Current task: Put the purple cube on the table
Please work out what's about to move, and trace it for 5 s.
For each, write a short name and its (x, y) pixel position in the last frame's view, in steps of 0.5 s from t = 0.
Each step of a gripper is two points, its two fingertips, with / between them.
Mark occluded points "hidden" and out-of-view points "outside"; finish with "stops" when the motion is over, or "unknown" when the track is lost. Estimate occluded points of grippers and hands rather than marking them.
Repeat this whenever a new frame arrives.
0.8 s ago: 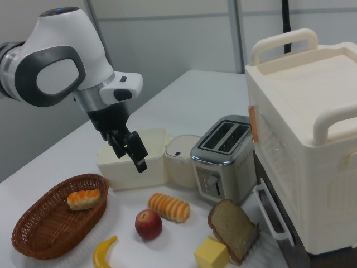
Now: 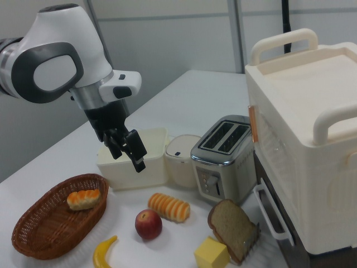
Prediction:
gripper: (141, 170)/(120, 158) (151, 190)/(131, 175) (190, 259)/(173, 230) outside outside outside outside outside outside outside (203, 264)/(191, 250)

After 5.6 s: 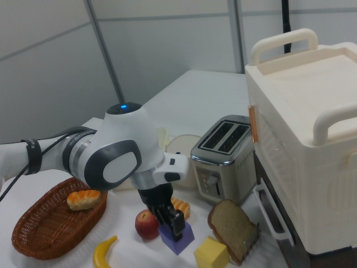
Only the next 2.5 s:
purple cube: (176, 236) (173, 239) (169, 242) (166, 245) stops
gripper: (179, 239)/(168, 230) (175, 238)/(160, 226) (178, 230)/(157, 216) (183, 199)/(163, 185) (173, 183)/(153, 168) (168, 181)/(148, 166)

